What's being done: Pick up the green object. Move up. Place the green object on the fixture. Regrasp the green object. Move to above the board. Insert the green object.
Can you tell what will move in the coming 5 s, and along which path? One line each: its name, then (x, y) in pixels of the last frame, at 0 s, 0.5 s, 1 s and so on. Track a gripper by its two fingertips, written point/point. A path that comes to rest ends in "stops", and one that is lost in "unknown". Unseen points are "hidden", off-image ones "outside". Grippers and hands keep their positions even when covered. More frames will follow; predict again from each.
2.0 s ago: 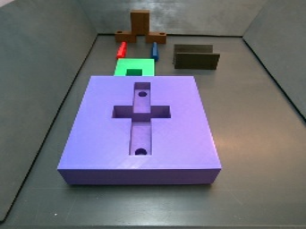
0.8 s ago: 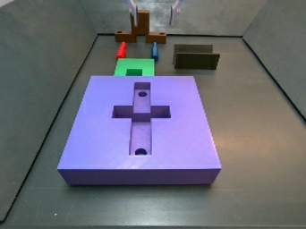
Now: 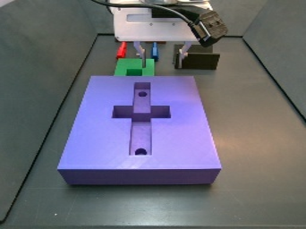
green U-shaped block: (134, 71) (134, 71) (134, 71) (138, 71) (138, 70) (138, 69) (140, 65) (143, 51) (153, 33) (168, 12) (177, 10)
gripper: (178, 66)/(145, 66) (169, 70)/(137, 69) (168, 81)/(136, 80) (158, 81)/(144, 81) (159, 79)/(145, 79) (159, 80)/(145, 79) (161, 76)/(146, 75) (160, 60)/(145, 60) (180, 40)/(164, 41) (198, 8)/(179, 6) (202, 5)/(185, 4)

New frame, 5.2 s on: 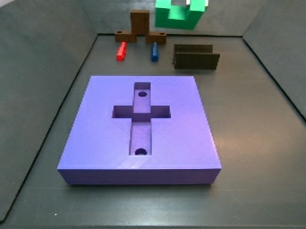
green U-shaped block: (180, 14) (184, 23) (191, 35) (197, 41) (198, 47) (198, 49) stops
gripper: (205, 7)/(188, 6) (206, 18)/(191, 18) (212, 32)/(198, 32) (221, 35)/(206, 37) (230, 39)/(199, 42) (232, 30)/(200, 32) (234, 24)/(201, 28) (243, 20)/(209, 22) (242, 33)/(209, 32) (235, 38)/(203, 36) (227, 44)/(197, 42)

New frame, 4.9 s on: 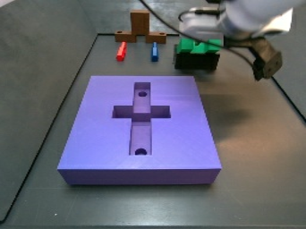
green U-shaped block: (197, 50) (197, 50) (197, 50) (197, 50) (197, 50) (196, 49) (200, 29) (204, 0) hidden hidden hidden
gripper: (228, 43)/(197, 42) (227, 44)/(197, 42) (226, 48)/(197, 47) (218, 48)/(204, 48) (217, 48)/(204, 48) (217, 48)/(203, 47) (222, 28)/(208, 27) outside outside outside outside

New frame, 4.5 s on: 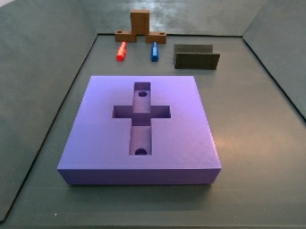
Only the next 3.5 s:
green U-shaped block: hidden hidden hidden (141, 29) (142, 66) (138, 84) (137, 92) (140, 102)
gripper: outside outside outside (185, 6)/(153, 6) (180, 55)/(155, 55) (174, 72)/(149, 72) (171, 84)/(148, 84) (171, 96)/(149, 96)

